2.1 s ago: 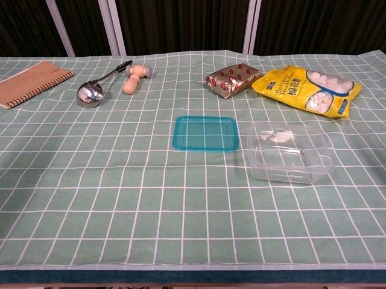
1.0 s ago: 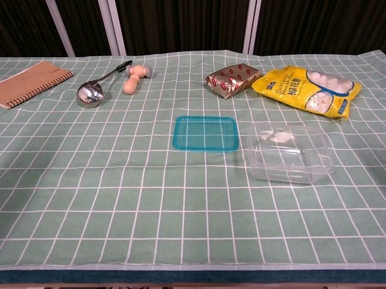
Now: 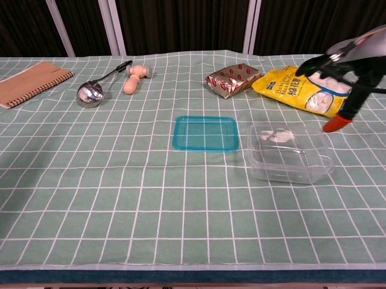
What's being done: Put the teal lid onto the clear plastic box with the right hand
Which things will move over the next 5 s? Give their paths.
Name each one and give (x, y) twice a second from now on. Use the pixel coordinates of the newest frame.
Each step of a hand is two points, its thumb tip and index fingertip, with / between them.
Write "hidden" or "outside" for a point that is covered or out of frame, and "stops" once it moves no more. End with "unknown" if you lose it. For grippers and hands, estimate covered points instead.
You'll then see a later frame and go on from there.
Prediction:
right robot hand: (324, 129)/(297, 75) (259, 128)/(243, 80) (227, 124)/(217, 78) (211, 130)/(205, 82) (202, 138)/(197, 90) (204, 147)/(203, 103) (206, 152)/(205, 110) (206, 152)/(205, 111) stops

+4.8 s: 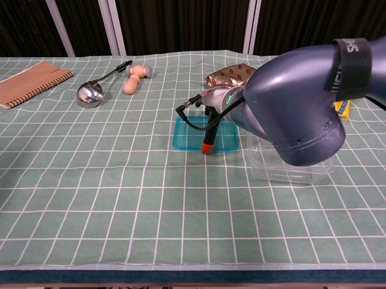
teal plastic lid: (206, 134) (206, 134) (206, 134) (206, 134) (206, 134) (206, 134) (206, 134) (206, 133) (205, 133) (205, 126) (208, 111)
right robot hand: (204, 153)/(205, 113) (205, 155)/(206, 115) (205, 153)/(206, 113) (204, 154)/(206, 114) (204, 154)/(206, 115) (204, 155)/(206, 116) (204, 155)/(206, 116) (204, 154)/(206, 116) (204, 153)/(206, 115) (204, 147)/(208, 108) (206, 132)/(211, 93)

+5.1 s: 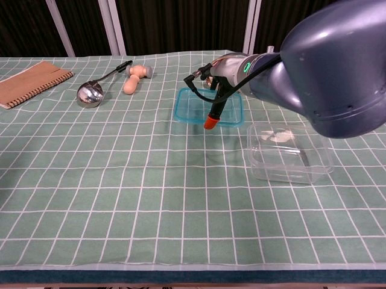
teal plastic lid: (209, 107) (226, 84) (284, 76) (313, 97) (310, 122) (306, 132) (300, 139) (295, 143) stops
right robot hand: (207, 128)/(212, 89) (224, 107)/(228, 66) (283, 100)/(281, 58) (312, 122)/(307, 76) (311, 146)/(303, 101) (306, 158)/(300, 110) (300, 165)/(296, 115) (293, 169)/(292, 119) (292, 169)/(291, 119) stops

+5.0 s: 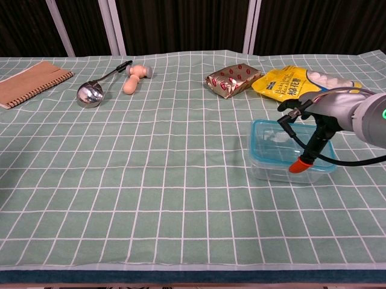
right robot hand: (291, 171)/(291, 121) (288, 171)/(289, 121) (286, 171)/(287, 122) (287, 174)/(286, 124) (287, 176)/(287, 125) (285, 176)/(285, 125) (285, 177)/(281, 124) (287, 179)/(272, 122) (291, 160)/(278, 107) (296, 121)/(287, 92) (291, 110)/(294, 102)

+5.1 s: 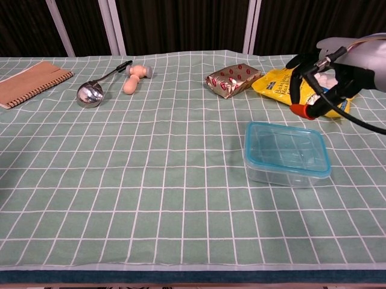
right robot hand: (290, 108)/(296, 104) (294, 137)/(298, 133) (293, 121)/(297, 117) (268, 113)/(273, 110) (257, 132)/(261, 129) (253, 150)/(257, 146) (257, 154)/(261, 150) (258, 155)/(262, 152) (259, 150)/(262, 147) (262, 121)/(266, 118) (261, 122)/(265, 119)

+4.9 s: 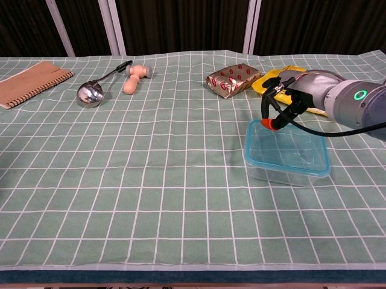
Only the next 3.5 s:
right robot hand: (261, 122)/(265, 119) (259, 125)/(263, 122) (258, 126)/(262, 123) (261, 129)/(264, 126) (261, 131)/(265, 128) (262, 129)/(265, 126) (298, 87)/(288, 30) outside

